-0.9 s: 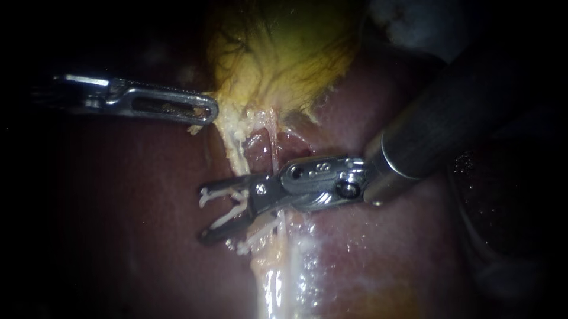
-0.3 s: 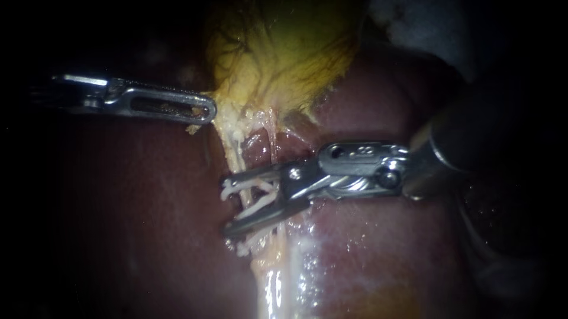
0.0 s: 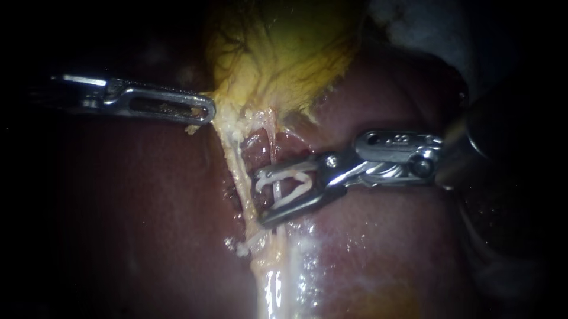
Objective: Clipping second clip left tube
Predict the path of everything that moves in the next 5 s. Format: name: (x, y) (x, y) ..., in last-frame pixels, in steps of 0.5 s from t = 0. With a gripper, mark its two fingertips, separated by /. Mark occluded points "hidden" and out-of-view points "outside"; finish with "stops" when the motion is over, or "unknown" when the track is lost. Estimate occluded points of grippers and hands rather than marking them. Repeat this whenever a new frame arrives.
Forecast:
white surgical clip: (285, 188) (297, 191) (284, 197) (273, 197) (276, 200) (300, 196) (301, 190) (311, 180) (318, 173) (296, 192) (281, 200)
right gripper: (255, 173)/(261, 222) (270, 180)/(273, 222) (259, 187)/(263, 228) (249, 189)/(247, 228) (250, 192)/(252, 231) (274, 191)/(281, 229) (273, 184)/(281, 222) (280, 174)/(293, 212) (287, 167)/(301, 205) (265, 183)/(279, 222) (253, 195)/(264, 232)

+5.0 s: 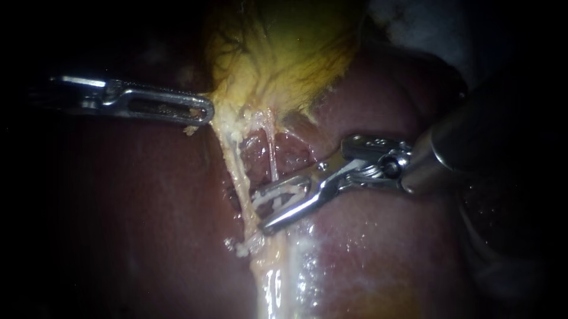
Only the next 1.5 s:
white surgical clip: (281, 200) (264, 205) (256, 221) (249, 229)
right gripper: (253, 195)/(264, 232) (237, 199)/(244, 233) (228, 215)/(239, 251) (220, 231)/(226, 249)

